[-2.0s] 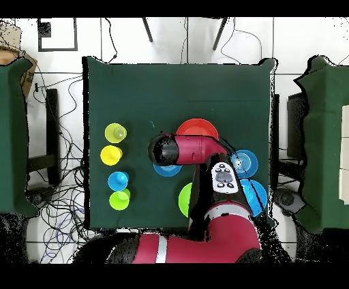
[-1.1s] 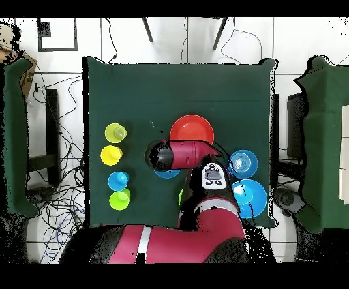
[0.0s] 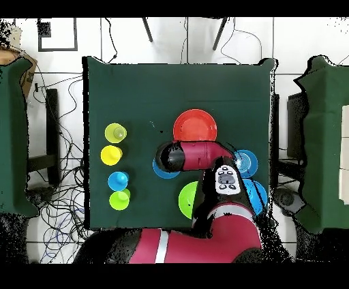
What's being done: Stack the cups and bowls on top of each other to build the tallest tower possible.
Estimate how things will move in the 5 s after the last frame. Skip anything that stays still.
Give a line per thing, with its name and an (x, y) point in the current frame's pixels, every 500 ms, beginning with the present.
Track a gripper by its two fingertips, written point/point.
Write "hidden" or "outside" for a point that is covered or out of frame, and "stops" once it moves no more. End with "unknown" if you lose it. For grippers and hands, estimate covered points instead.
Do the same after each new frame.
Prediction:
red bowl: (195, 130) (195, 131) (194, 138) (194, 145) (197, 151) (197, 151) (204, 149) (209, 150) (210, 152) (202, 153) (195, 152)
robot gripper: (186, 144)/(183, 147) (185, 144)/(182, 148) (182, 150)/(180, 153) (181, 155)/(178, 157) (183, 159)/(179, 161) (183, 159)/(180, 161) (189, 157)/(186, 159) (195, 157)/(191, 159) (195, 159)/(191, 162) (186, 161)/(182, 163) (179, 160)/(176, 163)

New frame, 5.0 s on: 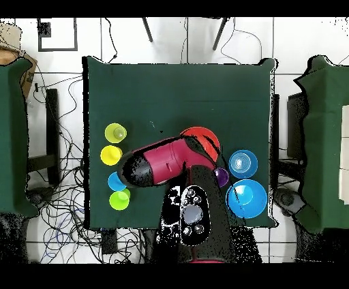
red bowl: (195, 152) (193, 153) (194, 161) (199, 167) (202, 168) (200, 165) (196, 162) (193, 162) (187, 163) (180, 165) (174, 166)
robot gripper: (179, 160)/(176, 163) (177, 162)/(174, 164) (178, 169)/(175, 171) (183, 175)/(180, 177) (186, 176)/(183, 178) (184, 172)/(181, 174) (179, 170)/(176, 172) (176, 169)/(173, 171) (170, 170)/(166, 172) (163, 170)/(159, 172) (158, 170)/(154, 172)

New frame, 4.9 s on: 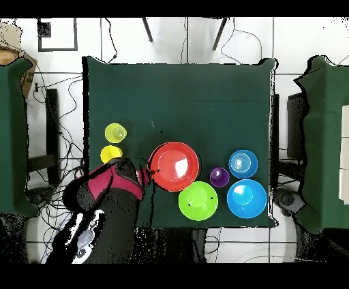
red bowl: (174, 166) (174, 165) (172, 160) (172, 158) (174, 160) (176, 162) (174, 162) (171, 160) (171, 159) (172, 160) (173, 161)
robot gripper: (159, 171)/(154, 172) (157, 170)/(153, 171) (154, 165)/(151, 166) (154, 163)/(150, 165) (155, 165)/(152, 167) (158, 166)/(154, 168) (158, 166)/(154, 167) (155, 163)/(151, 165) (154, 163)/(150, 164) (156, 164)/(152, 165) (157, 165)/(153, 166)

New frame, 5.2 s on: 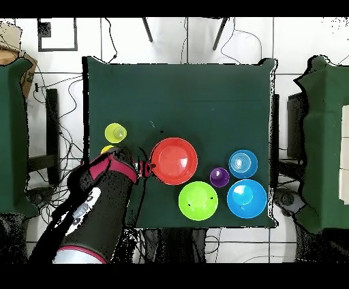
red bowl: (174, 161) (170, 162) (166, 163) (166, 163) (167, 163) (167, 163) (167, 163) (167, 163) (167, 163) (167, 165) (167, 166)
robot gripper: (158, 165)/(154, 166) (154, 165)/(150, 167) (151, 166)/(147, 167) (151, 166)/(147, 167) (152, 166)/(147, 167) (152, 166)/(147, 167) (152, 166)/(147, 167) (152, 166)/(147, 167) (152, 166)/(147, 167) (153, 165)/(150, 169) (153, 165)/(151, 169)

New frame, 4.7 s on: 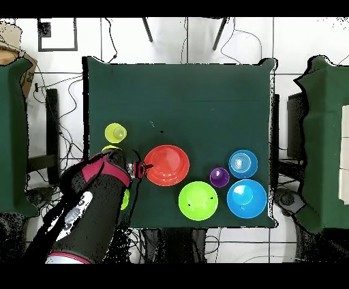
robot gripper: (153, 165)/(151, 169) (153, 165)/(151, 169) (154, 165)/(152, 169) (155, 164)/(153, 168) (156, 160)/(154, 164) (158, 155)/(156, 160) (158, 154)/(156, 160) (158, 155)/(156, 160) (157, 156)/(155, 162) (157, 160)/(155, 165) (158, 164)/(156, 169)

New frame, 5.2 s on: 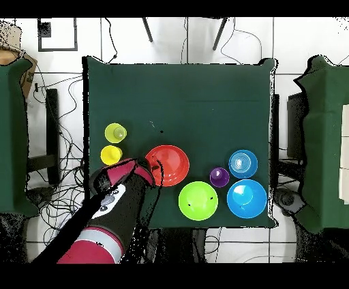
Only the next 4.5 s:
red bowl: (167, 166) (167, 166) (167, 166) (167, 166) (167, 166) (168, 165) (169, 166) (171, 167) (173, 169) (176, 171)
robot gripper: (159, 166)/(156, 170) (156, 168)/(154, 172) (156, 168)/(154, 171) (155, 167)/(153, 170) (155, 166)/(153, 170) (155, 167)/(154, 171) (157, 169)/(155, 173) (159, 172)/(157, 175) (162, 173)/(159, 177) (164, 174)/(161, 178)

